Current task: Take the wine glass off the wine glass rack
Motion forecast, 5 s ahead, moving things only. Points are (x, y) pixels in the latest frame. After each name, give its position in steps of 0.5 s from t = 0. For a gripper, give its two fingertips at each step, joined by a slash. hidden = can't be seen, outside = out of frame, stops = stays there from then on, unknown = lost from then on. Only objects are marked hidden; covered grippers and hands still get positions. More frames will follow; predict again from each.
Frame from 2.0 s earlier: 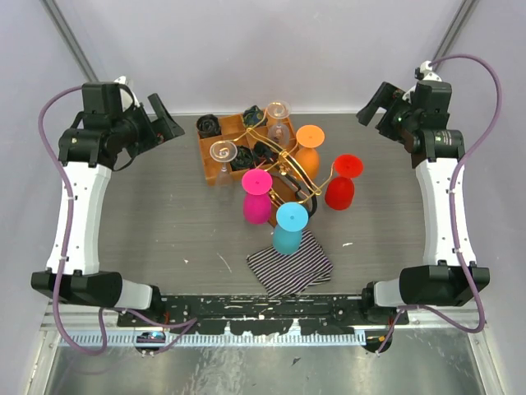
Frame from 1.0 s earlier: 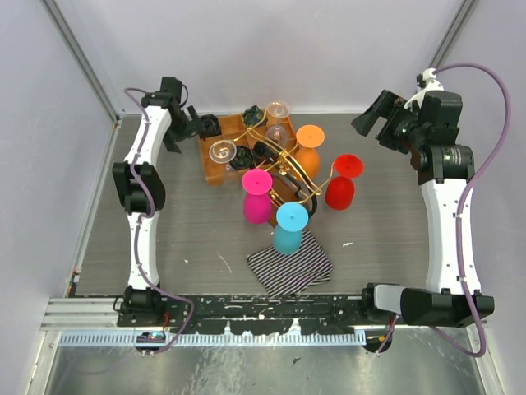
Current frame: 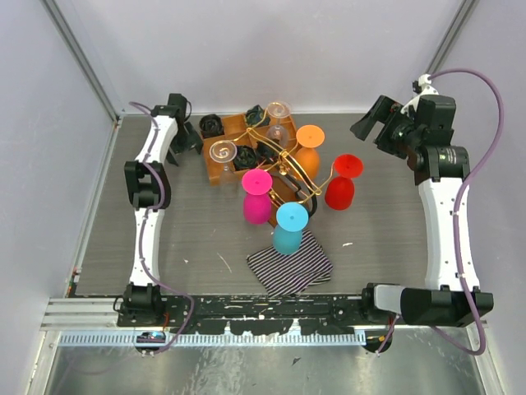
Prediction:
wooden compartment tray with rolled ties: (250, 147) (255, 146) (272, 142) (287, 137) (305, 136) (327, 138) (335, 140) (333, 139) (330, 134) (329, 131) (328, 129)
robot's left gripper: (177, 164)/(197, 153) (184, 163)/(204, 152) (212, 156)/(232, 146) (189, 159)/(209, 146) (183, 155)/(203, 141) (180, 160)/(201, 146) (177, 162)/(198, 147) (175, 161)/(196, 146) (172, 161)/(194, 146) (163, 166)/(187, 150) (145, 184)/(172, 168)
robot's right gripper: (354, 128)/(381, 141) (359, 100)/(382, 113) (333, 117)/(355, 125) (329, 141)/(352, 146) (338, 149)/(362, 156) (377, 161)/(400, 173) (354, 147)/(377, 161) (334, 151)/(350, 169) (318, 139)/(327, 159) (343, 104)/(360, 122) (358, 156)/(386, 170)

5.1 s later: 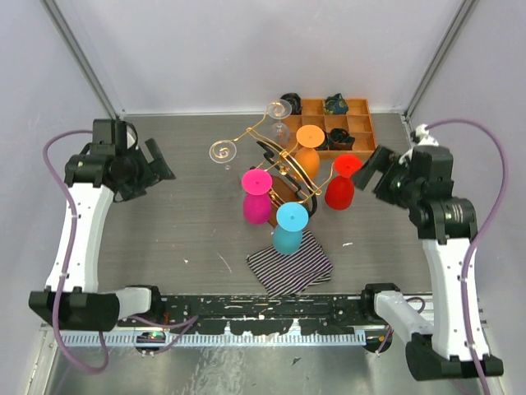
black and white striped cloth: (290, 264) (290, 264) (290, 264) (290, 264) (290, 264) (286, 264) (268, 264) (249, 265) (244, 265) (247, 262) (235, 256)
robot's left gripper: (146, 192)/(173, 176) (186, 250)/(209, 240) (241, 258)/(245, 258) (255, 263)/(255, 263) (274, 260)/(274, 260) (264, 264)/(264, 264) (250, 260)/(250, 260) (196, 255)/(196, 255) (221, 265)/(221, 265) (245, 262)/(245, 262) (218, 255)/(218, 255)
robot's right gripper: (354, 177)/(382, 189) (359, 222)/(388, 234) (356, 201)/(385, 213) (355, 199)/(384, 211) (352, 195)/(381, 206) (356, 194)/(385, 204) (361, 198)/(391, 208) (353, 201)/(382, 210) (351, 199)/(380, 208) (348, 194)/(376, 203) (348, 193)/(376, 201)

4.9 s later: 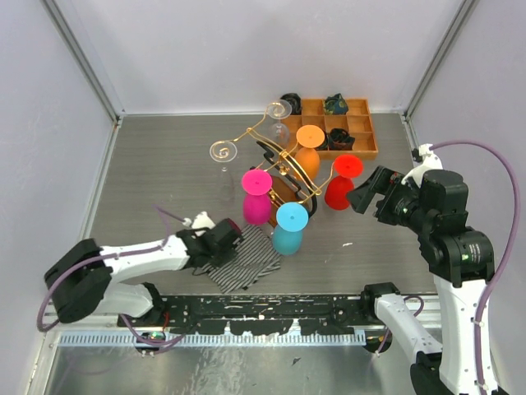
black and white striped cloth: (238, 258) (215, 248) (192, 238) (186, 235) (186, 235) (182, 233) (162, 226) (126, 217) stops
robot's left gripper: (232, 256)/(232, 256) (191, 252)/(191, 252) (173, 227)/(173, 227) (150, 205)/(150, 205) (186, 217)/(186, 217) (195, 241)/(195, 241) (174, 227)/(174, 227) (133, 219)/(133, 219) (123, 190)/(123, 190) (177, 167)/(189, 158) (171, 166)/(192, 151)
robot's right gripper: (348, 193)/(376, 201) (348, 193)/(376, 201) (349, 194)/(378, 201) (347, 191)/(378, 197) (346, 188)/(376, 194) (347, 188)/(378, 194) (349, 186)/(380, 193) (348, 185)/(379, 192) (341, 178)/(371, 185) (324, 149)/(349, 156) (314, 137)/(330, 143)

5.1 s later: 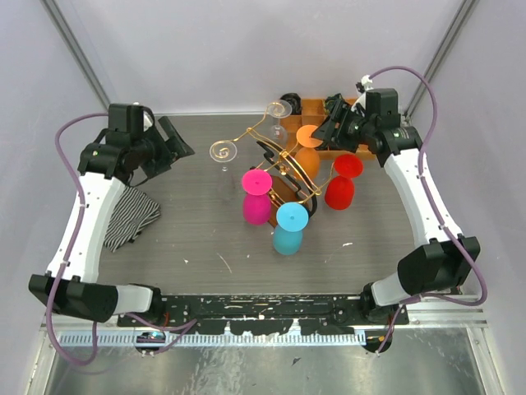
orange wine glass: (307, 153) (314, 148) (317, 145) (312, 140) (309, 136) (304, 142) (322, 145) (365, 146) (418, 177) (432, 216) (437, 219)
robot's left gripper: (171, 166)/(192, 151) (171, 173)/(193, 158) (172, 178)/(193, 163) (173, 181)/(195, 166) (174, 181)/(196, 166) (176, 183)/(197, 168) (179, 186)/(200, 171) (180, 189)/(201, 174) (181, 194)/(202, 180) (182, 199)/(203, 185) (182, 200)/(202, 185)
robot's right gripper: (313, 136)/(329, 142) (314, 132)/(314, 132) (316, 132)/(316, 132) (313, 128)/(313, 128) (312, 123)/(312, 123) (302, 132)/(302, 132) (322, 135)/(322, 135) (359, 115)/(359, 115) (395, 162)/(395, 162) (407, 203)/(407, 203) (416, 215)/(416, 215)

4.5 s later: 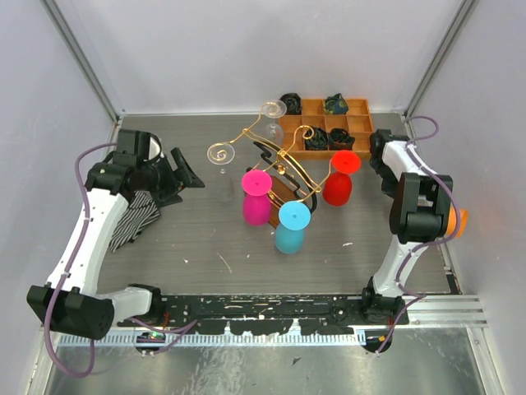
orange wine glass: (432, 217) (437, 219) (441, 221) (436, 215) (430, 209) (424, 203) stops
red wine glass: (341, 179) (341, 179) (341, 179) (341, 179) (341, 179) (341, 179) (341, 179) (341, 179) (352, 177) (351, 171) (342, 169)
robot's left gripper: (182, 199)/(203, 185) (182, 200)/(202, 186) (180, 208)/(202, 193) (179, 209)/(201, 194) (179, 209)/(201, 194) (173, 203)/(196, 188) (169, 198)/(193, 184) stops
robot's right gripper: (407, 204)/(407, 204) (416, 215)/(416, 215) (416, 211)/(417, 211) (409, 213)/(420, 212) (397, 204)/(413, 204) (369, 166)/(387, 172) (385, 108)/(402, 121) (352, 161)/(361, 170) (353, 162)/(353, 162) (354, 157)/(354, 157) (347, 150)/(347, 150)

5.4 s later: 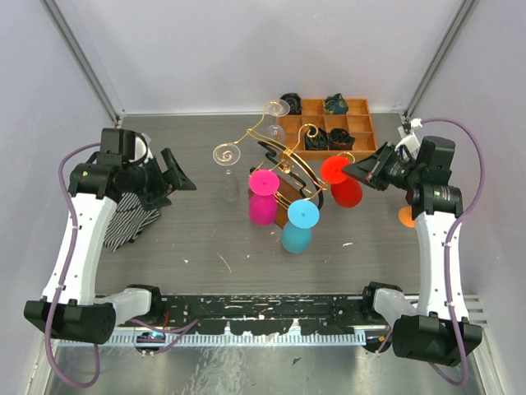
red wine glass: (342, 182) (336, 189) (330, 194) (325, 198) (357, 180) (394, 151) (414, 137) (418, 148) (418, 164) (417, 173) (411, 170)
gold wire wine glass rack: (286, 170) (280, 168) (270, 165) (260, 163) stops
pink wine glass: (264, 197) (256, 194) (243, 188) (229, 183) (225, 181) stops
blue wine glass: (300, 226) (289, 224) (270, 220) (251, 217) (245, 216) stops
robot's right gripper: (345, 169)/(345, 169) (318, 177)/(318, 177) (294, 178)/(294, 178) (307, 181)/(307, 181) (358, 171)/(358, 171) (383, 122)/(383, 122) (391, 124)/(391, 124) (402, 147)/(402, 147) (390, 167)/(390, 167) (390, 178)/(390, 178) (381, 183)/(386, 180)

